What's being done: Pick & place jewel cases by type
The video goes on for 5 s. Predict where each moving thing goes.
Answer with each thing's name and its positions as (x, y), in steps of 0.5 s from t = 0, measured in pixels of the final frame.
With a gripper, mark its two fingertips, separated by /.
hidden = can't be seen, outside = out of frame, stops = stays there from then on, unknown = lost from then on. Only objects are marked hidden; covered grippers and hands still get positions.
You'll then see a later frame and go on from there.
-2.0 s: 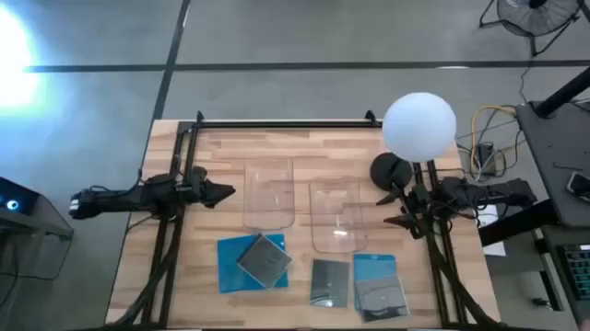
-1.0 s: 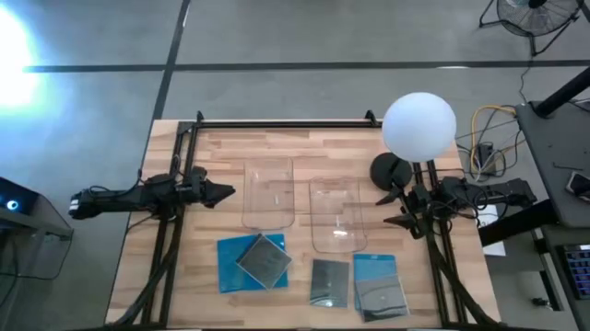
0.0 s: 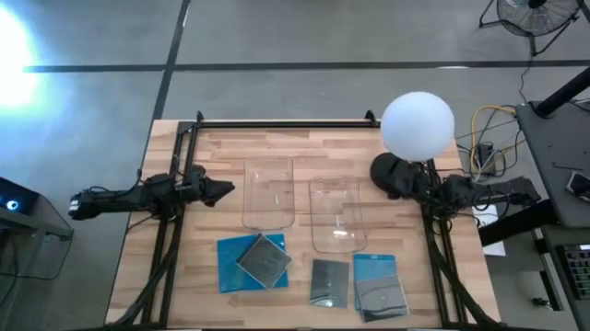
black CD jewel case: (265, 261) (265, 261) (265, 261) (265, 261) (265, 261) (265, 261) (265, 261) (265, 261) (265, 261) (268, 263) (275, 268)
robot's left gripper: (235, 189)/(234, 185) (235, 189)/(234, 185) (235, 188)/(233, 182) (230, 188)/(225, 186) (222, 230)/(221, 234) (225, 254)/(225, 259) (228, 253)/(231, 257) (233, 250)/(237, 254) (240, 254)/(244, 258) (248, 260)/(252, 264) (252, 267)/(255, 271)
robot's right gripper: (382, 179)/(375, 181) (352, 204)/(357, 201) (379, 258)/(391, 255) (373, 289)/(387, 287) (340, 292)/(352, 292) (314, 284)/(324, 284) (292, 282)/(302, 284) (287, 273)/(298, 277) (284, 270)/(294, 275) (283, 275)/(294, 279) (282, 276)/(293, 279)

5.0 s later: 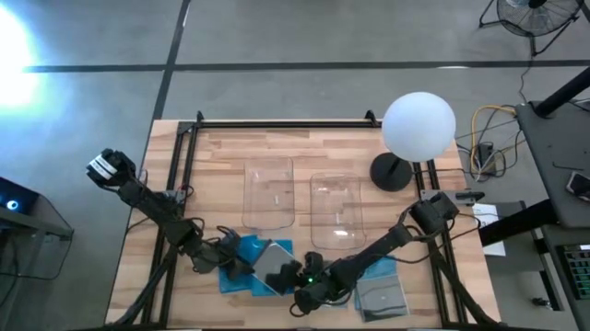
black CD jewel case: (275, 268) (275, 268) (275, 269) (275, 270) (275, 271) (276, 273) (278, 278) (277, 283) (274, 289) (269, 293) (264, 296)
blue Blu-ray case: (272, 268) (271, 270) (269, 272) (268, 273) (267, 274) (267, 275) (269, 278) (267, 280) (264, 280) (261, 281) (265, 278)
robot's left gripper: (252, 267)/(255, 271) (249, 274)/(252, 278) (246, 272)/(249, 277) (253, 263)/(257, 268) (250, 266)/(254, 270) (251, 269)/(255, 274) (259, 276)/(262, 281) (262, 276)/(264, 283) (259, 272)/(261, 280) stops
robot's right gripper: (282, 276)/(293, 279) (283, 278)/(293, 281) (282, 278)/(293, 282) (283, 279)/(294, 282) (282, 280)/(292, 282) (276, 278)/(287, 280) (277, 283)/(288, 283) (278, 289)/(289, 286) (277, 301)/(287, 294) (274, 301)/(282, 294) (262, 301)/(269, 297)

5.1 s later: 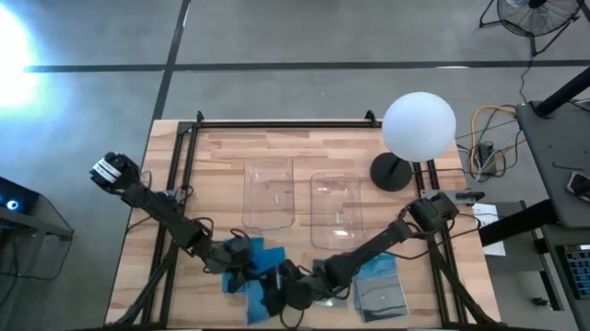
black CD jewel case: (264, 296) (256, 281) (249, 265) (260, 202) (266, 194) (268, 200) (268, 206) stops
clear plastic bin: (336, 211) (336, 211) (336, 211) (336, 211) (336, 211) (336, 211) (336, 211) (338, 214) (340, 222) (341, 228) (340, 230)
robot's left gripper: (257, 268)/(258, 276) (248, 249)/(248, 257) (236, 235)/(234, 243) (224, 211)/(219, 220) (229, 216)/(226, 225) (229, 220)/(229, 228) (226, 233)/(230, 240) (226, 264)/(230, 271) (231, 278)/(236, 284) (238, 281)/(244, 287) (240, 284)/(246, 289)
robot's right gripper: (261, 300)/(267, 297) (260, 293)/(264, 293) (255, 272)/(256, 272) (268, 195)/(269, 195) (265, 194)/(271, 195) (277, 217)/(289, 211) (291, 260)/(300, 249) (299, 284)/(306, 272) (294, 299)/(300, 287) stops

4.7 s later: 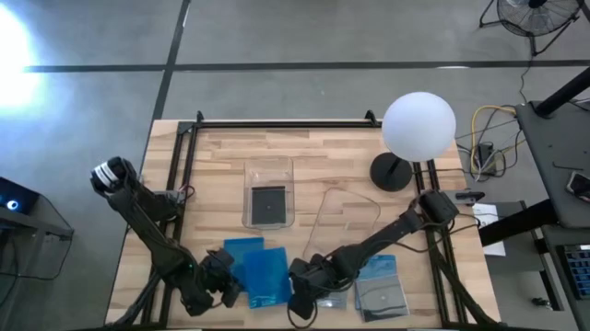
clear plastic bin: (342, 229) (338, 231) (337, 225) (337, 225) (337, 208) (336, 196) stops
black CD jewel case: (329, 285) (328, 287) (328, 305) stops
robot's left gripper: (238, 282)/(244, 288) (241, 286)/(247, 291) (243, 284)/(248, 291) (243, 284)/(247, 292) (246, 281)/(250, 289) (242, 280)/(247, 287) (238, 281)/(243, 287) (242, 275)/(247, 280) (247, 270)/(252, 275) (244, 269)/(249, 275) (242, 266)/(248, 270)
robot's right gripper: (295, 301)/(301, 289) (295, 299)/(302, 288) (302, 270)/(311, 259) (342, 290)/(355, 285) (343, 262)/(356, 262) (319, 266)/(331, 264) (288, 284)/(299, 283) (283, 277)/(294, 275) (282, 285)/(292, 282) stops

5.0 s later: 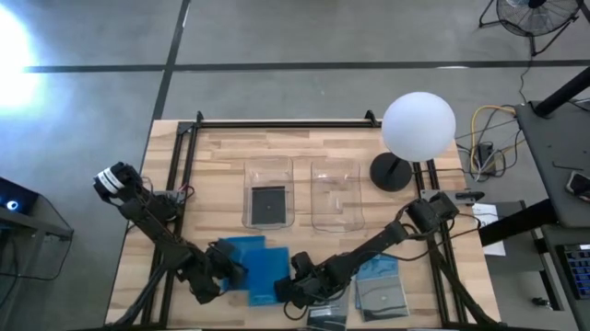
blue Blu-ray case: (269, 277) (267, 274) (265, 274) (270, 259) (295, 216) (327, 189) (336, 198) (332, 202) stops
robot's left gripper: (242, 266)/(248, 270) (253, 268)/(258, 271) (255, 269)/(259, 272) (252, 267)/(253, 267) (290, 202)/(290, 202) (324, 182)/(327, 181) (301, 179)/(308, 183) (252, 222)/(258, 229) (211, 256)/(217, 259) (216, 263)/(221, 267) (228, 262)/(233, 264)
robot's right gripper: (282, 283)/(292, 280) (280, 283)/(289, 280) (278, 284)/(287, 279) (289, 280)/(297, 275) (323, 248)/(330, 246) (347, 232)/(352, 229) (354, 227)/(360, 224) (326, 252)/(335, 245) (286, 273)/(295, 269) (274, 277)/(284, 276) (272, 272)/(281, 270)

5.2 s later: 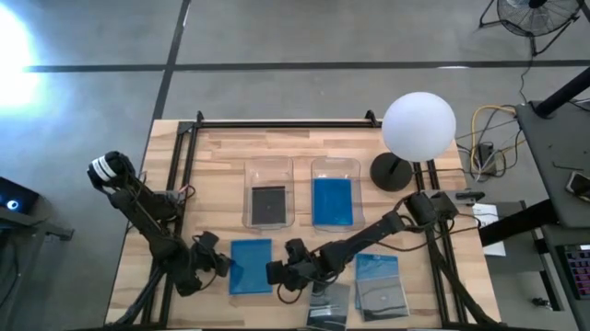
blue Blu-ray case: (332, 202) (332, 202) (332, 202) (332, 202) (332, 202) (332, 202) (332, 201) (332, 200) (333, 185) (332, 186) (328, 199)
blue Blu-ray case: (251, 267) (254, 267) (258, 267) (262, 268) (268, 275) (271, 279) (293, 253) (327, 207) (338, 176) (335, 177) (325, 195)
clear plastic bin: (336, 195) (336, 195) (336, 195) (336, 195) (336, 195) (336, 195) (336, 194) (336, 193) (337, 178) (335, 179) (330, 192)
robot's left gripper: (229, 261)/(234, 262) (236, 256)/(241, 258) (242, 256)/(247, 259) (236, 259)/(241, 262) (255, 268)/(259, 271) (259, 269)/(262, 272) (260, 262)/(263, 267) (259, 259)/(261, 263) (257, 251)/(259, 255) stops
robot's right gripper: (271, 270)/(281, 269) (274, 271)/(284, 269) (274, 269)/(284, 270) (274, 267)/(283, 269) (276, 276)/(286, 276) (262, 283)/(269, 281) (284, 267)/(284, 267) (338, 207)/(339, 207) (331, 180)/(331, 180) (332, 169)/(333, 169) (324, 193)/(325, 193)

